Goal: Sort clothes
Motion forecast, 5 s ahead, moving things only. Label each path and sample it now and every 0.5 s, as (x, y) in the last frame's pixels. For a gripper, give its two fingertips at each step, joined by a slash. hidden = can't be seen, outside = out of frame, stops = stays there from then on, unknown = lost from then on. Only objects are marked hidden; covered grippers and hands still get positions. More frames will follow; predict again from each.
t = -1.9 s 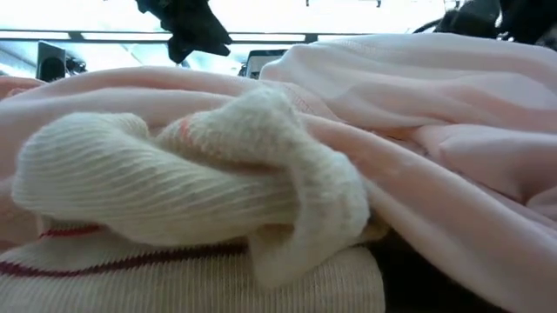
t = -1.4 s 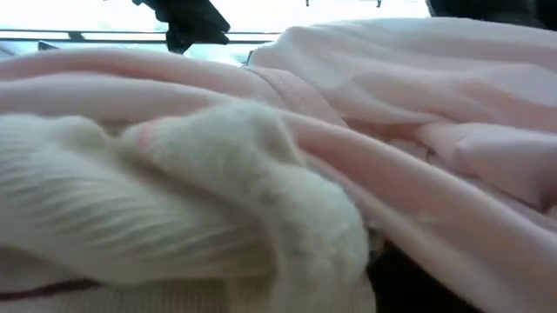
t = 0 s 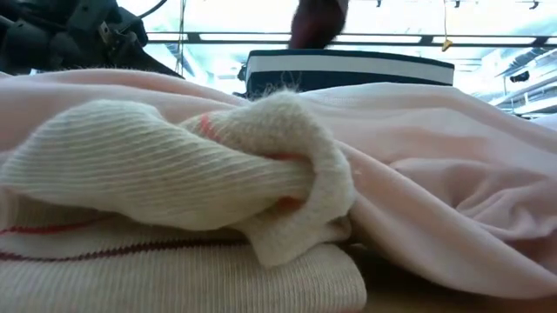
robot's left gripper: (187, 92)/(184, 81) (187, 91)/(184, 79) (187, 92)/(184, 80) (187, 92)/(184, 80) (191, 80)/(188, 67) (236, 87)/(232, 71) (285, 134)/(289, 119) (302, 151)/(303, 150) outside outside (317, 95)/(320, 92)
robot's right gripper: outside (324, 87)/(327, 88) (305, 157)/(320, 159) (322, 57)/(334, 66) outside outside outside/(448, 2) outside outside (434, 19)/(441, 33) (427, 54)/(438, 64)

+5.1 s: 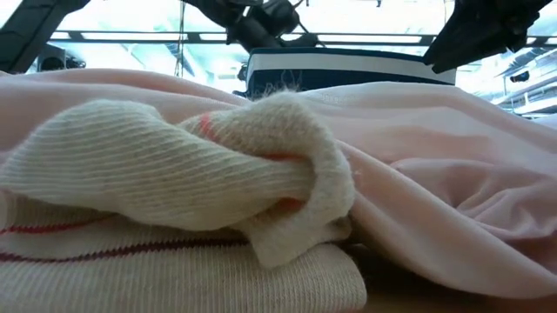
pinkish white cloth: (518, 156) (518, 156) (518, 156) (518, 156) (518, 156) (518, 156) (487, 142) (341, 68) (338, 27) (354, 26) (357, 49)
robot's left gripper: (313, 104)/(317, 99) (295, 41)/(298, 33) outside (186, 18)/(181, 5) (174, 51)/(168, 37) (175, 47)/(168, 32) (175, 48)/(168, 33) (176, 50)/(170, 36) (177, 52)/(172, 39) (178, 54)/(173, 41) (179, 60)/(175, 48)
robot's right gripper: (427, 54)/(438, 64) (427, 54)/(438, 64) (430, 56)/(440, 66) (444, 8)/(438, 37) (551, 58)/(524, 98) outside (495, 133)/(495, 133) outside outside outside outside

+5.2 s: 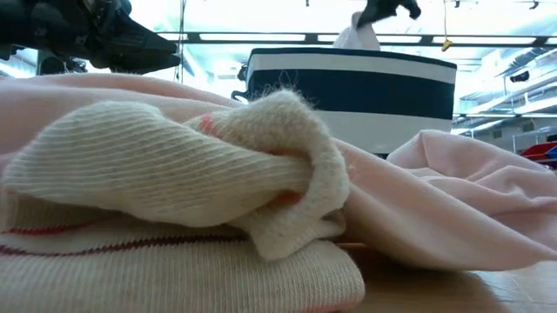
pinkish white cloth: (357, 57) hidden hidden hidden (359, 70) hidden hidden hidden hidden hidden hidden
robot's right gripper: (360, 19)/(361, 19) (329, 85)/(329, 85) (309, 150)/(317, 153) (327, 60)/(335, 68) (368, 36)/(377, 42) (372, 41)/(381, 48) outside/(386, 0) (399, 45)/(391, 69) (371, 156)/(356, 175) (314, 185)/(304, 195) (318, 205)/(318, 205)

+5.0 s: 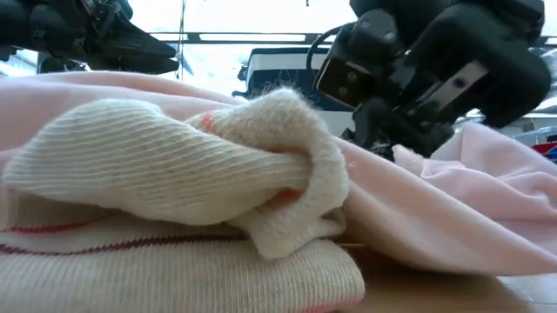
cream ribbed socks with red stripes: (178, 210) (284, 205) (336, 203) (330, 203) stops
pink garment: (283, 181) (261, 187) (244, 196) (227, 202) (241, 158) (281, 81) (320, 5) hidden hidden hidden hidden
robot's right gripper: (316, 206)/(316, 206) (308, 162)/(308, 162) (309, 120)/(310, 124) (268, 203)/(272, 207) (258, 131)/(258, 131) outside outside (326, 49)/(326, 49) (303, 151)/(312, 153) (305, 87)/(314, 94) (363, 2)/(366, 16)

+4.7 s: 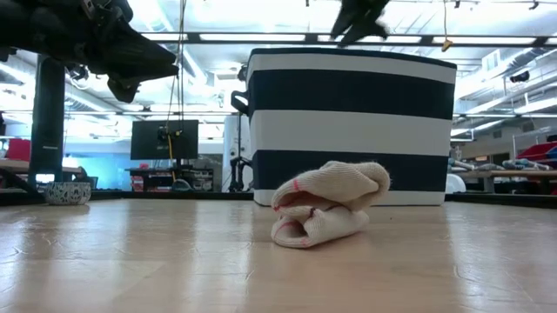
cream ribbed socks with red stripes: (327, 203) (327, 203) (327, 203) (327, 203) (285, 207) (260, 128) (262, 47) hidden hidden hidden hidden
robot's right gripper: (328, 41)/(336, 50) (379, 13)/(379, 30) (368, 119)/(362, 132) (341, 110)/(332, 128) (292, 218)/(290, 221) (255, 149)/(255, 149) outside (326, 93)/(328, 93) (321, 140)/(332, 143) (332, 62)/(342, 73) (370, 5)/(376, 23)

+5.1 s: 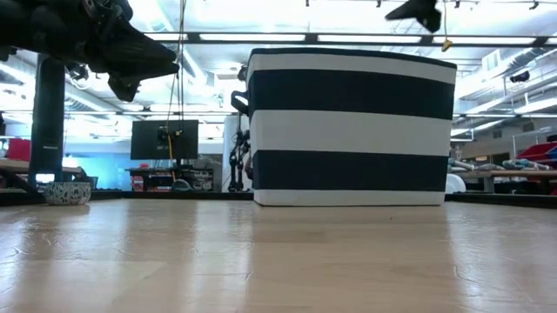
robot's left gripper: (177, 67)/(174, 56) (179, 58)/(176, 46) (179, 45)/(173, 35) (158, 39)/(152, 29) (141, 60)/(133, 50) (135, 65)/(124, 55) (135, 72)/(124, 64) stops
robot's right gripper: outside/(386, 15) outside/(412, 2) (424, 28)/(409, 55) (450, 32)/(432, 57) (459, 43)/(439, 66) (467, 73)/(446, 94) (456, 105)/(440, 117) (449, 157)/(440, 165) stops

